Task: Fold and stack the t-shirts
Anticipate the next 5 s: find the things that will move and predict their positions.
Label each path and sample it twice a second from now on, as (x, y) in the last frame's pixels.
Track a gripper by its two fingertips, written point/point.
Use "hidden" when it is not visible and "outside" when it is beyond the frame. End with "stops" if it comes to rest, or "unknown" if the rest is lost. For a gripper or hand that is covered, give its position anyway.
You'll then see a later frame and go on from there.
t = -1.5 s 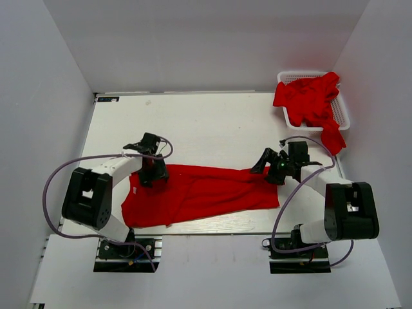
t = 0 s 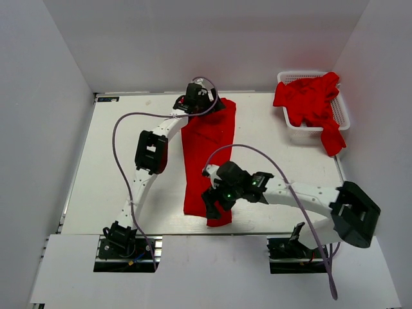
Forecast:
robot's left gripper: (211, 112)/(224, 107) (173, 100)/(193, 96) (166, 180)/(181, 178) (180, 182)/(194, 182) (178, 184)/(195, 184) (176, 178)/(196, 178) (174, 178)/(194, 178) stops
robot's right gripper: (207, 216)/(218, 204) (216, 169)/(235, 164) (221, 153)/(232, 152) (213, 137)/(221, 134) (212, 135)/(219, 132) (218, 133)/(218, 133) (217, 125)/(217, 125) (215, 124)/(217, 123) (212, 132)/(219, 129) (216, 129)/(216, 129) (217, 122)/(217, 122)

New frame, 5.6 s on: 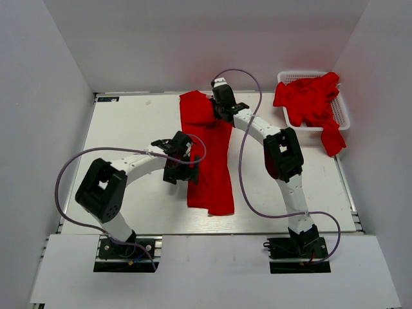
red t-shirt: (208, 152) (208, 151) (208, 151) (208, 151) (208, 151) (208, 151) (208, 151) (208, 154) (207, 158) (206, 148) (205, 143)
robot's left gripper: (177, 183)/(197, 184) (176, 191)/(195, 194) (170, 199)/(189, 203) (168, 201)/(189, 204) (171, 193)/(192, 194) (174, 202)/(194, 202) (192, 206)/(201, 206) (188, 217)/(188, 217) (188, 215)/(188, 215) (184, 191)/(184, 191) (186, 164)/(186, 164)
robot's right gripper: (218, 112)/(218, 112) (220, 111)/(220, 111) (218, 111)/(218, 111) (209, 116)/(226, 112) (229, 166)/(247, 165) (225, 202)/(239, 202) (228, 208)/(232, 208) (234, 212)/(234, 212) (231, 216)/(231, 216) (225, 186)/(225, 186) (227, 160)/(227, 160)

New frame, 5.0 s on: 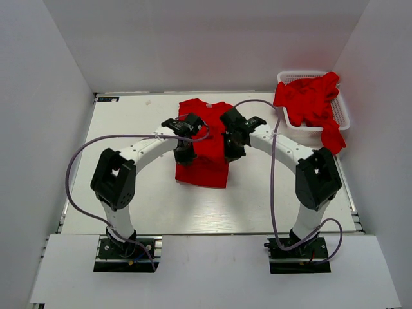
robot's left gripper: (186, 164)/(186, 164) (190, 149)/(190, 149) (188, 149)/(188, 149) (172, 138)/(191, 137) (152, 174)/(173, 171) (154, 178)/(175, 174) (165, 172)/(184, 170) (168, 172)/(184, 171) (182, 169)/(182, 169) (179, 180)/(179, 180) (176, 172)/(176, 172)
robot's right gripper: (227, 161)/(227, 161) (229, 150)/(229, 150) (227, 148)/(227, 148) (219, 140)/(236, 139) (202, 155)/(218, 151) (194, 144)/(210, 142) (221, 164)/(239, 166) (221, 172)/(238, 175) (218, 174)/(224, 176) (225, 183)/(225, 183) (226, 180)/(226, 180)

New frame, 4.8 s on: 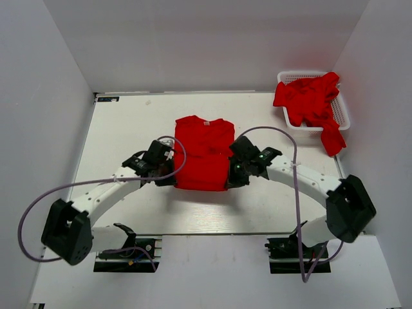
red t-shirt: (203, 154) (205, 145) (206, 145) (206, 144) (206, 139) (205, 137) stops
robot's left gripper: (175, 183)/(175, 183) (178, 150)/(178, 150) (182, 135)/(182, 135) (181, 127)/(181, 127) (182, 121)/(182, 121) (184, 117)/(184, 117) (167, 116)/(185, 112) (174, 109)/(193, 107) (186, 123)/(202, 122) (183, 120)/(200, 119) (166, 104)/(185, 101)
robot's right gripper: (226, 186)/(226, 186) (227, 162)/(227, 162) (232, 145)/(232, 145) (230, 131)/(230, 131) (230, 124)/(230, 124) (230, 124)/(230, 124) (224, 112)/(239, 117) (214, 115)/(230, 118) (211, 119)/(224, 125) (218, 113)/(229, 122) (231, 111)/(247, 116)

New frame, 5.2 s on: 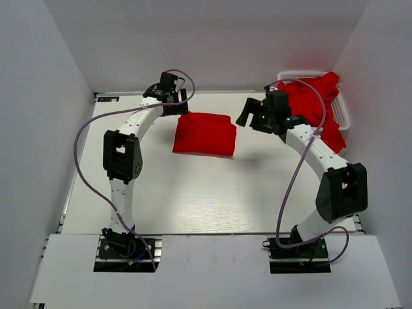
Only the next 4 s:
red t-shirt: (205, 135) (202, 134) (197, 133) (161, 122) (133, 115) (120, 113) stops
robot's left gripper: (165, 115)/(184, 113) (174, 133)/(186, 133) (176, 130)/(176, 130) (131, 109)/(131, 109) (110, 110)/(110, 110) (95, 105)/(99, 105) (94, 97)/(113, 95) (154, 142)/(174, 139) (151, 164)/(172, 160)
robot's right gripper: (237, 122)/(254, 126) (245, 133)/(263, 137) (248, 136)/(267, 140) (246, 132)/(264, 136) (243, 130)/(261, 134) (243, 132)/(261, 136) (247, 127)/(266, 132) (257, 150)/(276, 155) (260, 159)/(279, 164)

